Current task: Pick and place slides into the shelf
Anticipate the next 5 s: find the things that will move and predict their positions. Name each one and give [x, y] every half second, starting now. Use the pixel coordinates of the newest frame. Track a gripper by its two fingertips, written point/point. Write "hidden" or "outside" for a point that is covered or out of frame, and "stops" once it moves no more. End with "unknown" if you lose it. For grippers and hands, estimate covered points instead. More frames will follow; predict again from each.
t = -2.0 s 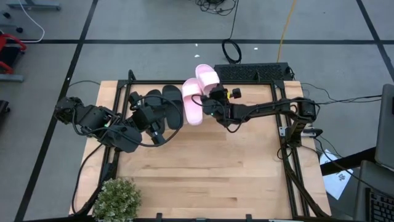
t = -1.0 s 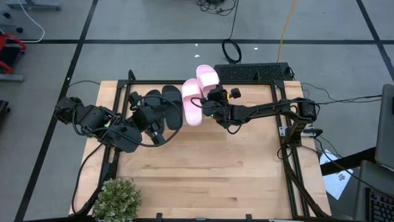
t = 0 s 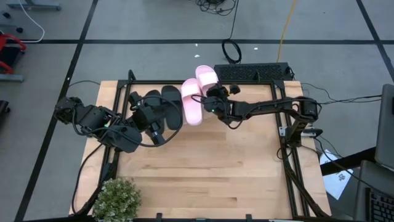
pink slide: [209, 89] [210, 90] [213, 91] [214, 92] [215, 93] [217, 93] [218, 93] [220, 93] [223, 93] [225, 94] [227, 94]
pink slide: [191, 102] [193, 103] [196, 105] [197, 105] [198, 106] [199, 105] [200, 105] [203, 105] [205, 106] [209, 107] [210, 107]
black slide: [172, 107] [174, 109] [177, 111] [177, 112] [178, 112] [180, 112] [180, 112] [183, 112] [185, 112] [188, 114] [190, 115]
black slide: [154, 113] [155, 114] [158, 117] [159, 117] [159, 118] [161, 117] [161, 117] [164, 118] [167, 118] [170, 120] [172, 121]
small wooden shelf with black frame: [185, 107] [187, 109] [190, 110] [190, 111] [191, 112] [193, 111] [193, 111] [196, 111] [198, 112] [202, 113] [204, 113]
robot's right gripper: [218, 83]/[218, 83] [218, 88]/[218, 88] [222, 88]/[222, 88] [223, 87]/[223, 87] [222, 86]/[222, 86] [227, 86]/[227, 86] [227, 85]/[227, 85] [226, 87]/[226, 87] [231, 89]/[231, 89] stops

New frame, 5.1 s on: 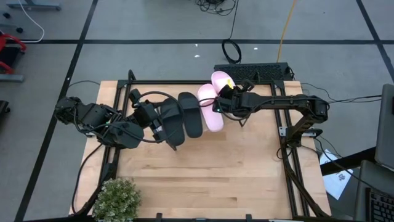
robot's right gripper: [233, 90]/[233, 90] [235, 89]/[235, 89] [238, 86]/[238, 86] [239, 85]/[239, 85] [239, 84]/[239, 84] [240, 87]/[240, 87] [241, 86]/[241, 86] [242, 88]/[242, 88] [241, 92]/[242, 89] [238, 96]/[239, 88] [231, 97]/[232, 90]

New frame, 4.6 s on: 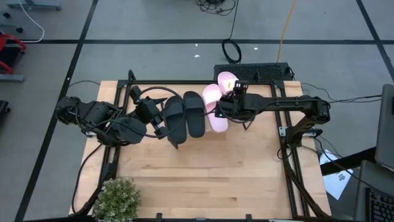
robot's right gripper: [236, 95]/[237, 88] [231, 97]/[232, 89] [227, 96]/[228, 88] [228, 96]/[228, 88] [228, 90]/[228, 89] [228, 91]/[228, 91] [231, 94]/[231, 94] [232, 97]/[232, 97] [232, 100]/[232, 100] [233, 97]/[233, 97] [233, 97]/[233, 97]

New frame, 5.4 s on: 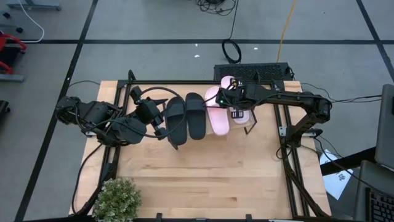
robot's right gripper: [233, 98]/[233, 96] [233, 99]/[232, 93] [232, 100]/[231, 91] [232, 103]/[230, 94] [239, 114]/[239, 105] [231, 140]/[231, 129] [225, 138]/[225, 127] [223, 137]/[224, 126] [222, 133]/[223, 126] [222, 130]/[222, 125] [222, 135]/[222, 125]

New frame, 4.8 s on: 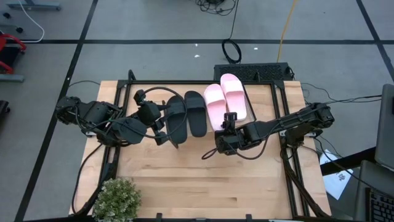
robot's left gripper: [171, 106]/[174, 112] [172, 109]/[175, 115] [173, 109]/[176, 115] [172, 110]/[175, 115] [168, 121]/[170, 126] stops
robot's right gripper: [222, 133]/[222, 126] [223, 135]/[223, 124] [225, 134]/[224, 122] [241, 127]/[243, 115] [249, 121]/[256, 112] [255, 125]/[264, 118] [249, 130]/[257, 123] [246, 126]/[254, 120] [246, 127]/[251, 122] [246, 125]/[248, 123] [246, 126]/[247, 126]

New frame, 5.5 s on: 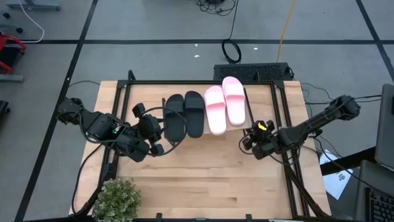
robot's right gripper: [247, 131]/[248, 131] [246, 136]/[246, 136] [244, 139]/[244, 138] [244, 143]/[246, 140] [244, 141]/[247, 139] [244, 140]/[247, 138] [244, 140]/[247, 137] [243, 140]/[248, 135] [243, 141]/[248, 135] [246, 137]/[251, 131] [248, 137]/[253, 132]

